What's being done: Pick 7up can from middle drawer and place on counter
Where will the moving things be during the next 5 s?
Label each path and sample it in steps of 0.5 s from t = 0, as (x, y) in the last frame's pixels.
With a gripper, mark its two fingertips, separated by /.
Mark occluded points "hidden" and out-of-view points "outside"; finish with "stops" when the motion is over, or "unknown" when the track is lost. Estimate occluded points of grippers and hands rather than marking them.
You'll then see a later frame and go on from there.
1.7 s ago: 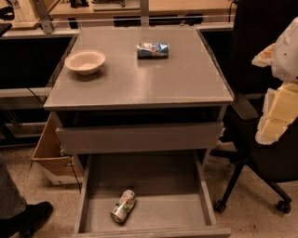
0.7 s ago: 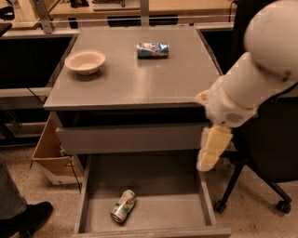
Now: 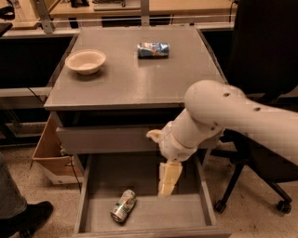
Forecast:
green and silver 7up can: (123, 206) (123, 206) (123, 206) (123, 206) (123, 206) (123, 206) (123, 206) (123, 206) (122, 205) (121, 203) (121, 200)
robot gripper: (147, 135)/(162, 195) (137, 148)/(155, 204) (132, 155)/(150, 207) (129, 160)/(147, 208) (125, 165)/(143, 209) (120, 171)/(139, 212) (115, 176)/(135, 215) (112, 182)/(131, 217) (112, 190)/(126, 216) (114, 194)/(124, 213) (116, 192)/(124, 211)

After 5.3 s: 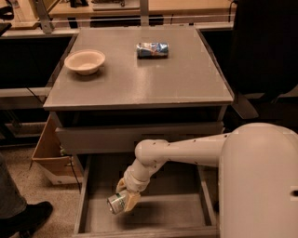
green and silver 7up can: (122, 200) (136, 196) (152, 189) (160, 180) (165, 175) (175, 159) (180, 137) (183, 110) (184, 90) (182, 78) (180, 72)
robot gripper: (117, 192)/(126, 211) (132, 186)/(140, 208) (148, 177)/(156, 201) (156, 167)/(163, 193) (161, 162)/(168, 188) (172, 145)/(179, 173) (176, 122)/(185, 151) (180, 95)/(189, 125) (180, 75)/(189, 105) (179, 63)/(187, 92) (176, 59)/(182, 85)

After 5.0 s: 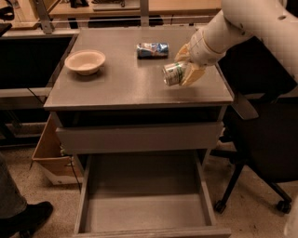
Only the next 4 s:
green and silver 7up can: (180, 72) (177, 75) (175, 76) (175, 75) (175, 73) (175, 74) (173, 70) (176, 74) (176, 73)
robot gripper: (176, 59)/(182, 85) (172, 63)/(178, 88) (170, 64)/(175, 89) (168, 62)/(175, 90) (165, 53)/(175, 94) (163, 50)/(180, 100) (169, 49)/(188, 107) (184, 49)/(205, 112) (215, 45)/(234, 114)

